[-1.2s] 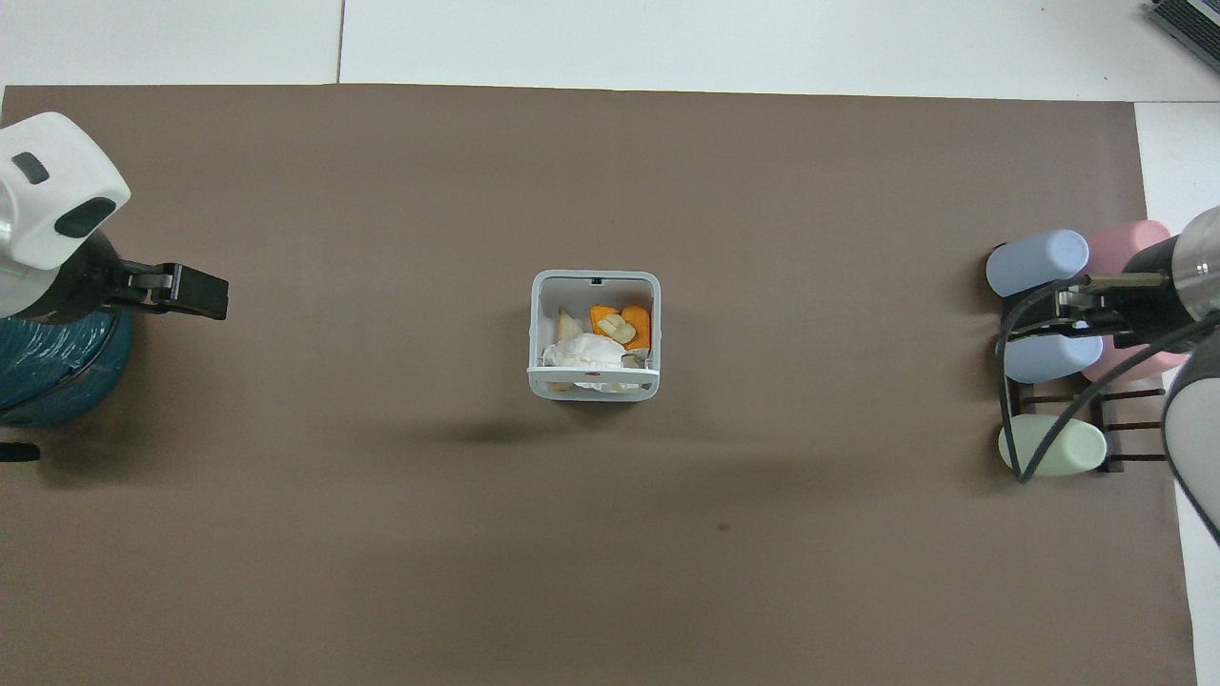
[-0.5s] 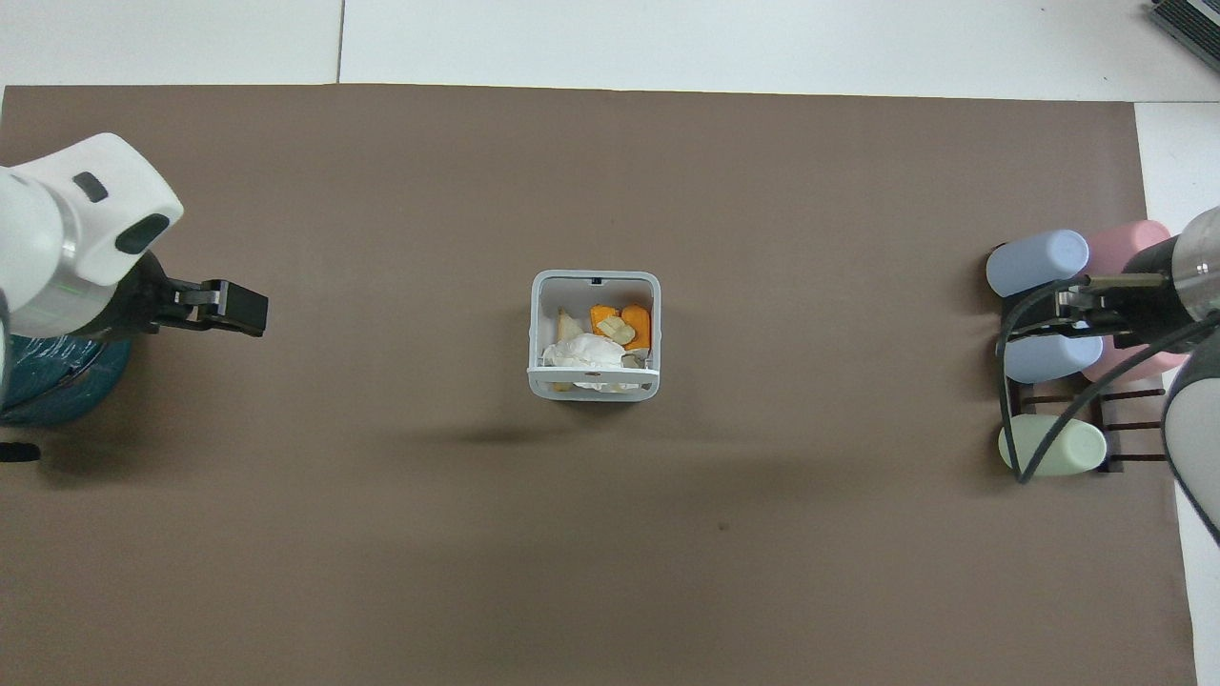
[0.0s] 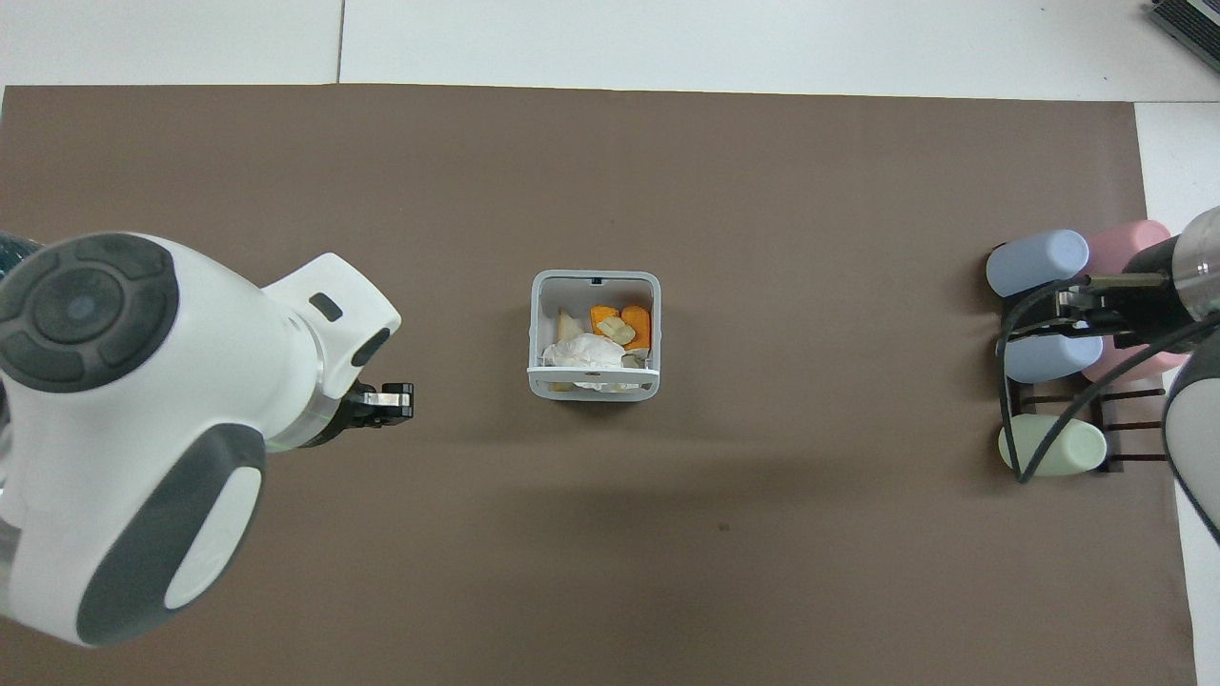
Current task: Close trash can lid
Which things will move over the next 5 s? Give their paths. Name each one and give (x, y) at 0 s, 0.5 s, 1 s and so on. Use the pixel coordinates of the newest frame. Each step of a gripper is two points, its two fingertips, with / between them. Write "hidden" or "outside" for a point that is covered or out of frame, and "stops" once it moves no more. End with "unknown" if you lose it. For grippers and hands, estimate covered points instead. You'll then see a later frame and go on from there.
white trash can lid: (595, 379) (595, 379) (595, 362) (595, 341) stops
robot's left gripper: (379, 412)/(344, 414) (493, 431)/(492, 431) (566, 372)/(565, 373) (558, 290)/(558, 290) (572, 275)/(571, 275) (575, 274)/(574, 275) (585, 278)/(583, 278) (617, 294)/(615, 294) (614, 298)/(611, 300) (557, 259)/(553, 261) (409, 239)/(404, 240)

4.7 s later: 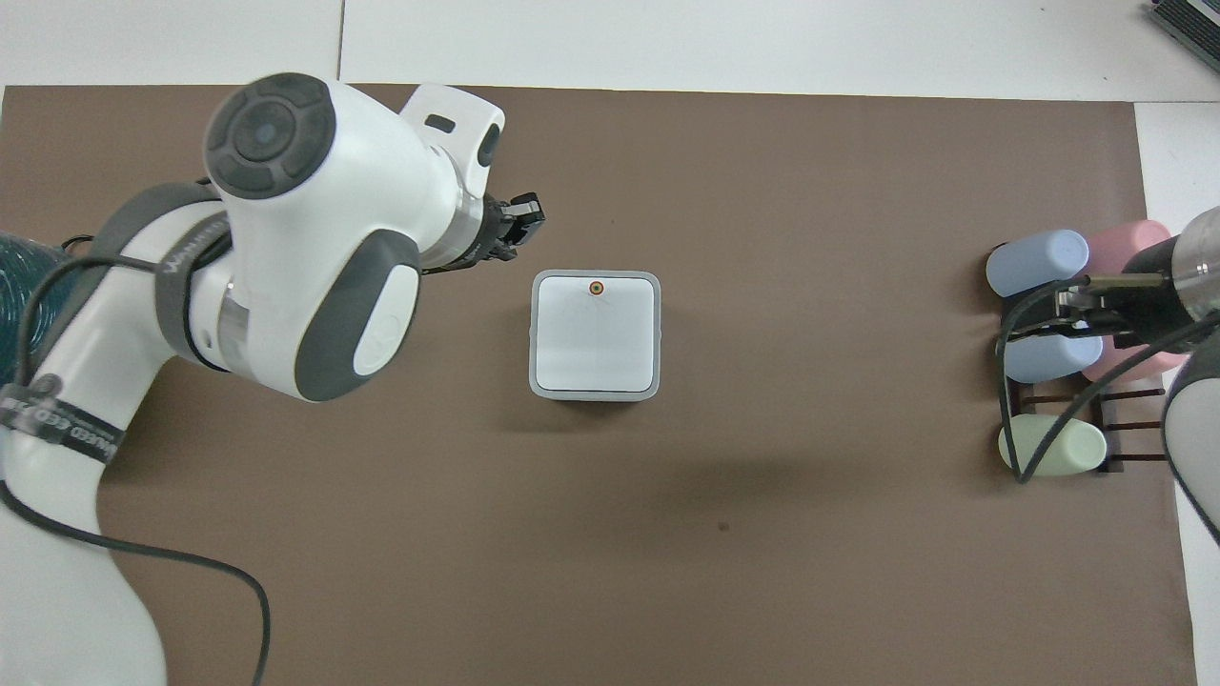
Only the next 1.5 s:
robot's left gripper: (514, 246)/(510, 247) (337, 238)/(332, 239) (174, 280)/(140, 281) (182, 285)/(75, 273)

